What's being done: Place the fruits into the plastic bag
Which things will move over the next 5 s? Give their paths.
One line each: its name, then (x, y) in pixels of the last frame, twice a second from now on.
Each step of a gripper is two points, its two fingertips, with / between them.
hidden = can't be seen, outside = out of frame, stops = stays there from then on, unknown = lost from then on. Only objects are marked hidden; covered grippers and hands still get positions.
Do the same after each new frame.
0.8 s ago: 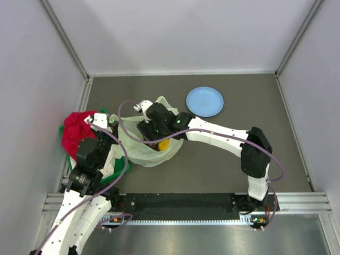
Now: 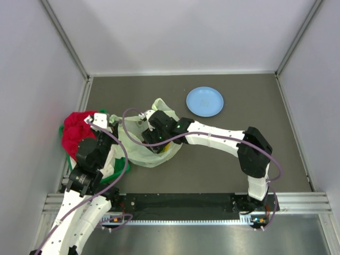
pale green plastic bag: (149, 136) (149, 136) (149, 136) (150, 137) (150, 138) (151, 138) (170, 111) (174, 109) (170, 129) (176, 127) (178, 130)
dark green avocado: hidden hidden hidden hidden (163, 131) (163, 130) hidden (192, 109) (184, 130) hidden hidden
robot's left gripper: (117, 121)/(117, 121) (117, 121)/(117, 121) (117, 121)/(117, 121) (117, 121)/(117, 121) (117, 121)/(117, 121) (120, 120)/(120, 120) (135, 81)/(135, 81) (144, 76)/(144, 76) (147, 88)/(147, 88) (151, 86)/(151, 86) (146, 89)/(157, 94)
robot's right gripper: (151, 149)/(160, 141) (150, 152)/(161, 142) (145, 143)/(157, 133) (144, 129)/(156, 117) (151, 120)/(163, 109) (165, 109)/(165, 108) (195, 66)/(195, 66) (208, 70)/(208, 70) (203, 90)/(203, 90) (210, 87)/(210, 87) (205, 94)/(215, 90)

